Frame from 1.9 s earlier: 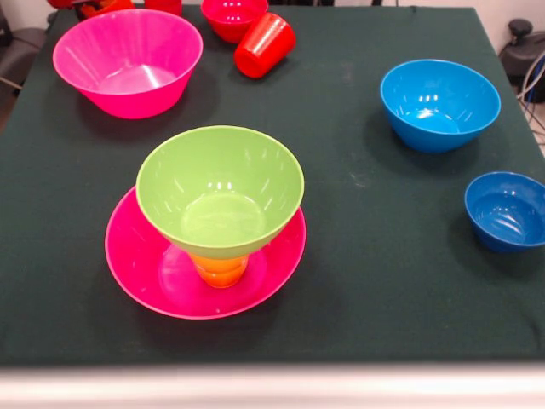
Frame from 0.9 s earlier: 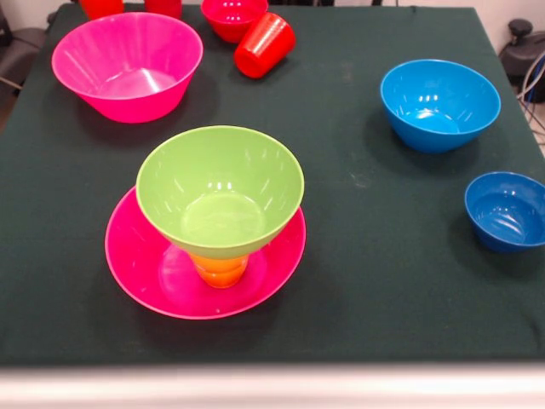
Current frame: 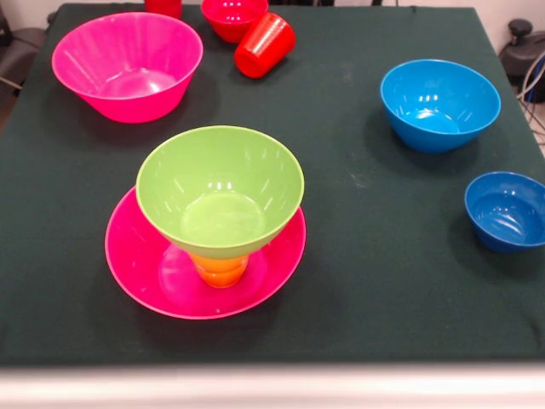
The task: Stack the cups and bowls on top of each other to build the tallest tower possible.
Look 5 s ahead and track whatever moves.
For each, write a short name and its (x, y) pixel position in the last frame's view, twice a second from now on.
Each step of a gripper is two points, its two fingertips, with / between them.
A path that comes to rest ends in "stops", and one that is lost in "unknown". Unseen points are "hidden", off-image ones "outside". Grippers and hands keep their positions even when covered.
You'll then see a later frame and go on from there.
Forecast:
translucent orange cup: hidden hidden hidden hidden (160, 1) (180, 9) (214, 34) (225, 55) (204, 64) (208, 66) (243, 76)
robot gripper: outside outside outside outside outside (141, 20)/(155, 17) (175, 62)/(190, 58) (185, 90)/(199, 87) (164, 101)/(179, 96) (169, 102)/(183, 98) (204, 112)/(218, 108)

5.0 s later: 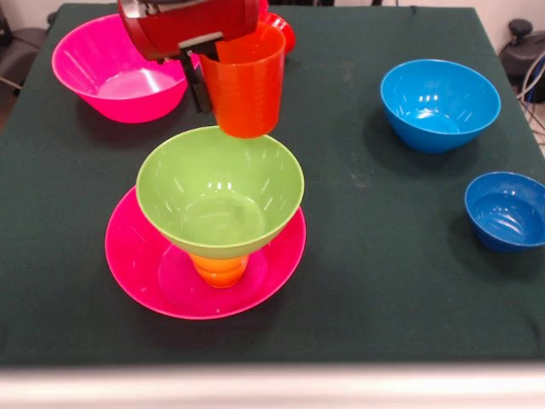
translucent orange cup: (243, 76) (250, 91) (227, 93) (222, 91) (207, 88) (179, 87) (186, 90) (208, 91) (223, 97) (227, 106) (227, 111)
green bowl: (220, 191) (220, 191) (227, 180) (228, 182) (226, 190) stops
robot gripper: (204, 112)/(218, 108) (213, 124)/(226, 121) (192, 124)/(204, 121) (186, 123)/(199, 119) (171, 119)/(184, 116) (140, 119)/(154, 115) (147, 122)/(162, 118) (170, 123)/(184, 118) (185, 128)/(199, 124) (188, 139)/(202, 134) (189, 144)/(203, 140)

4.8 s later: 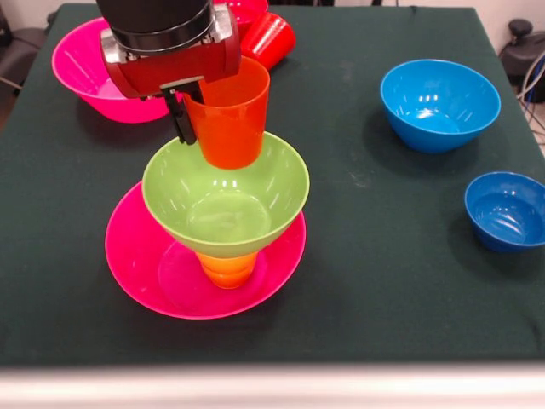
translucent orange cup: (227, 110) (228, 113) (230, 124) (226, 141) (217, 153) (210, 156) (210, 151) (216, 151) (224, 153) (233, 156) (226, 165)
robot gripper: (188, 143)/(202, 139) (191, 146)/(205, 142) (194, 157)/(208, 153) (191, 172)/(205, 168) (182, 183)/(196, 179) (175, 186)/(189, 182) (174, 183)/(187, 179) (179, 183)/(193, 178) (188, 184)/(201, 180) (197, 188)/(211, 184) (190, 196)/(204, 192)

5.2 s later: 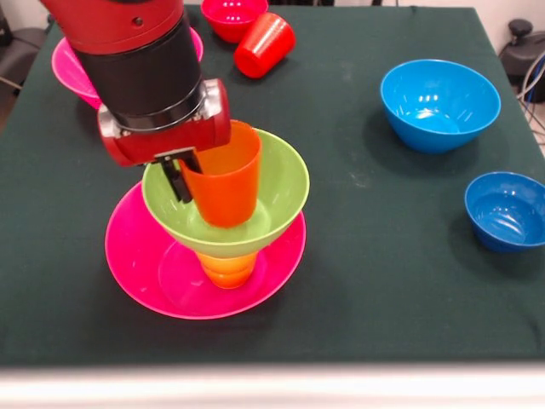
translucent orange cup: (221, 171) (212, 186) (212, 176) (207, 166) (208, 167) (210, 166) (224, 161) (234, 158) stops
robot gripper: (185, 202)/(198, 198) (177, 216)/(191, 211) (176, 206)/(190, 202) (170, 198)/(184, 193) (171, 199)/(185, 194) (175, 198)/(188, 193) (188, 193)/(202, 188) (200, 188)/(212, 184) stops

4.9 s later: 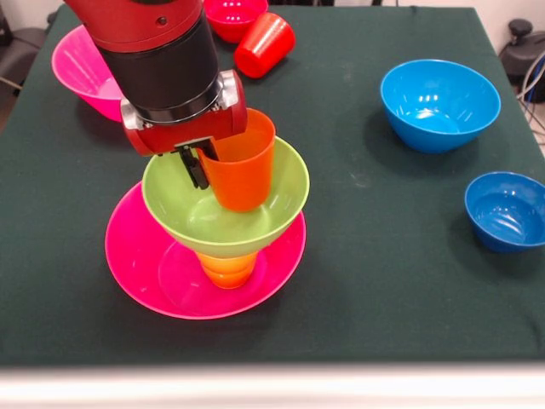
translucent orange cup: (236, 158) (231, 159) (206, 173) (202, 173) (202, 173) (202, 173) (204, 173) (212, 174) (221, 176) (225, 182) (225, 182)
robot gripper: (202, 188)/(215, 184) (197, 189)/(209, 185) (172, 203)/(186, 199) (169, 203)/(182, 199) (169, 203)/(182, 199) (169, 203)/(182, 199) (171, 203)/(184, 199) (177, 203)/(191, 199) (183, 205)/(205, 199) (170, 208)/(227, 196) (167, 202)/(224, 189)

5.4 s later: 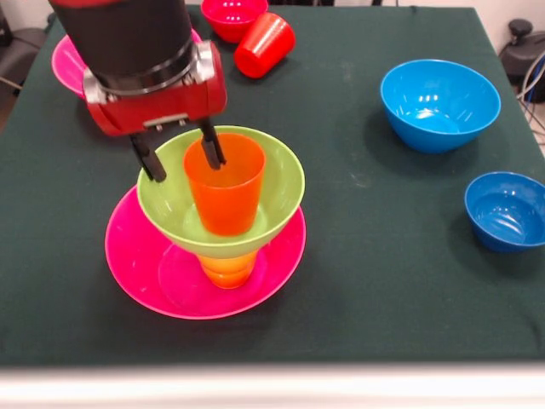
robot gripper: (158, 181)/(219, 167) (151, 153)/(215, 138) (116, 142)/(178, 129) (79, 137)/(143, 125) (67, 133)/(120, 125) (84, 132)/(112, 127) (100, 109)/(129, 103) (87, 79)/(139, 68) (95, 56)/(151, 44) (153, 41)/(208, 29) (208, 31)/(262, 18)

